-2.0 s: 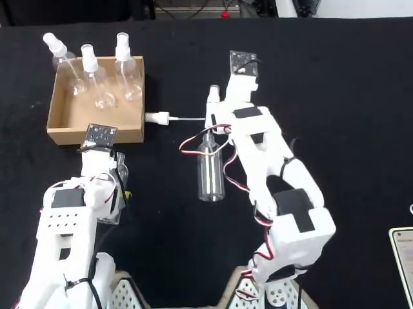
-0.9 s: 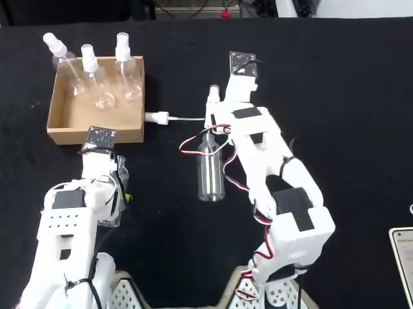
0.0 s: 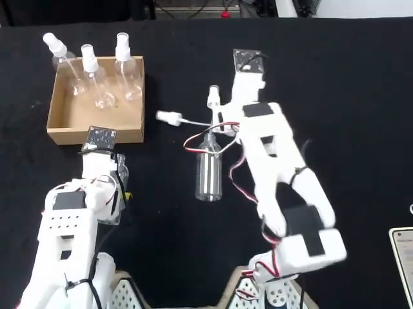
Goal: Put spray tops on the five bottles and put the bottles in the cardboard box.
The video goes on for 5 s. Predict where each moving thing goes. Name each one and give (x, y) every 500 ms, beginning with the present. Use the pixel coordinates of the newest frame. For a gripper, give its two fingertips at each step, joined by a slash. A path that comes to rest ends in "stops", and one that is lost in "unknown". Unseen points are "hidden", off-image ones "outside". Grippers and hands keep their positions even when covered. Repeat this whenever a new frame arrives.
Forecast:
clear plastic bottle: (209, 167) (215, 171) (254, 192) (289, 216) (295, 220) (290, 218) (270, 213) (246, 210) (252, 211) stops
white spray top with tube: (197, 123) (237, 138) (299, 161) (314, 168) (318, 170) stops
white spray top with tube: (213, 120) (221, 122) (240, 120) (240, 120) (240, 120) (240, 120) (240, 120) (240, 120) (240, 120) (240, 120) (238, 125)
right gripper: (236, 127)/(241, 126) (274, 145)/(279, 144) (308, 145)/(319, 146) (319, 115)/(330, 114) (320, 162)/(330, 163) (311, 194)/(319, 196) (290, 203)/(299, 204) (264, 196)/(272, 195) (267, 156)/(285, 154) (245, 144)/(265, 139) (243, 139)/(249, 137)

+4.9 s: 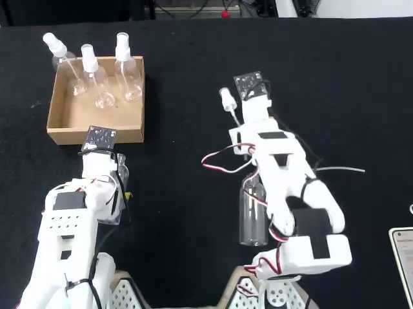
white spray top with tube: (237, 122) (241, 138) hidden (196, 194) (197, 194) (197, 194) (196, 195) (202, 195) (195, 204) (197, 204) (200, 202)
right gripper: (243, 138)/(249, 136) (243, 141)/(248, 139) (217, 176)/(223, 173) (212, 185)/(226, 177) (180, 173)/(194, 164) (178, 168)/(195, 158) (181, 171)/(199, 160) (183, 174)/(200, 164) (176, 185)/(191, 174) (176, 186)/(188, 177) (180, 182)/(190, 175)

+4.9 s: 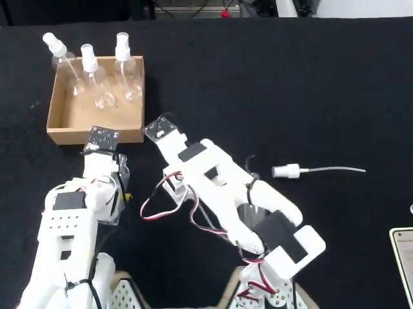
clear plastic bottle: (114, 190) (114, 200) (121, 217) (124, 222) (125, 222) (125, 222) (120, 219) (118, 197) (127, 179) (153, 173) (169, 169)
white spray top with tube: (198, 204) (210, 195) (211, 190) (211, 189) (211, 189) (212, 191) (212, 191) (212, 186) (209, 165) (201, 121) (194, 93)
left gripper: (100, 190)/(130, 196) (99, 197)/(127, 207) (101, 204)/(129, 220) (107, 202)/(143, 216) (114, 192)/(149, 203) (117, 197)/(147, 207) (114, 196)/(142, 206) (114, 173)/(142, 183) (124, 156)/(153, 166) (148, 153)/(178, 166) (163, 151)/(193, 167)
right gripper: (177, 185)/(187, 177) (193, 172)/(204, 166) (198, 167)/(209, 162) (198, 167)/(210, 162) (198, 167)/(210, 162) (199, 168)/(210, 163) (199, 169)/(210, 164) (198, 162)/(210, 157) (195, 137)/(210, 133) (190, 90)/(212, 87) (185, 60)/(210, 58)

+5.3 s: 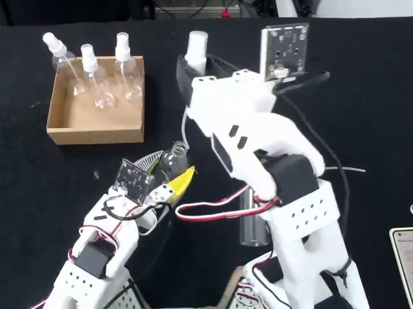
clear plastic bottle: (170, 169) (179, 153) (180, 158) (181, 162) (181, 162) (181, 163) (182, 164) (182, 164) (181, 164) stops
white spray top with tube: (190, 90) (177, 75) (177, 75) (178, 84) (183, 104) (184, 119) (183, 132) (182, 142) (180, 149) (179, 146) (179, 142)
left gripper: (163, 151)/(194, 167) (162, 130)/(196, 141) (164, 135)/(198, 146) (166, 138)/(199, 149) (166, 138)/(199, 149) (167, 139)/(200, 151) (168, 140)/(201, 153) (167, 141)/(200, 155) (165, 141)/(197, 156) stops
right gripper: (181, 57)/(206, 55) (169, 39)/(196, 37) (168, 39)/(195, 37) (169, 49)/(197, 46) (174, 72)/(201, 69) (174, 90)/(199, 86) (171, 107)/(195, 100) (167, 120)/(191, 111) (163, 128)/(189, 118) (163, 131)/(188, 118) (166, 133)/(188, 121)

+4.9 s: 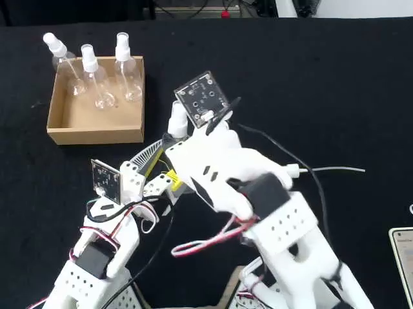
clear plastic bottle: (180, 161) (180, 161) (181, 161) (181, 161) (179, 161) (157, 149) (102, 125) (84, 123) (71, 108) (71, 94) (70, 89)
white spray top with tube: (179, 142) (179, 142) (179, 142) (179, 142) (176, 143) (152, 131) (91, 111) (76, 108) (65, 92) (66, 79) (65, 74)
left gripper: (165, 138)/(197, 154) (165, 139)/(198, 153) (166, 139)/(199, 153) (167, 139)/(199, 153) (164, 139)/(196, 152) (137, 129)/(171, 135) (73, 112)/(110, 106) (58, 107)/(98, 102) (47, 91)/(86, 85) (49, 79)/(85, 73) (49, 74)/(83, 69)
right gripper: (165, 135)/(188, 123) (167, 125)/(186, 116) (169, 115)/(183, 108) (172, 105)/(180, 101) (170, 114)/(181, 106) (186, 128)/(203, 115) (193, 142)/(200, 139) (187, 151)/(194, 148) stops

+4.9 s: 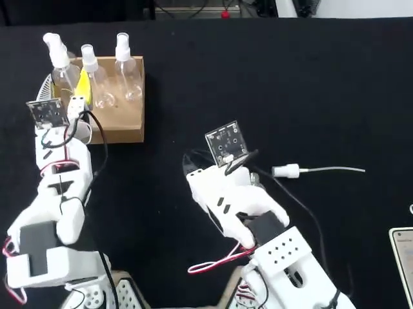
clear plastic bottle: (71, 88) (68, 91) (61, 94) (62, 101) (63, 106) (63, 108) (64, 109) (65, 111) (65, 113) (66, 113) (68, 118)
white spray top with tube: (65, 74) (62, 75) (56, 81) (56, 88) (57, 92) (58, 95) (58, 97) (59, 98) (59, 100) (60, 101) (61, 106)
left gripper: (50, 73)/(84, 68) (47, 77)/(80, 70) (41, 81)/(72, 73) (42, 90)/(73, 82) (43, 95)/(74, 86) (43, 97)/(74, 88) (44, 99)/(75, 90) (45, 101)/(75, 92) (45, 102)/(76, 93) (45, 103)/(77, 94) (46, 117)/(85, 107)

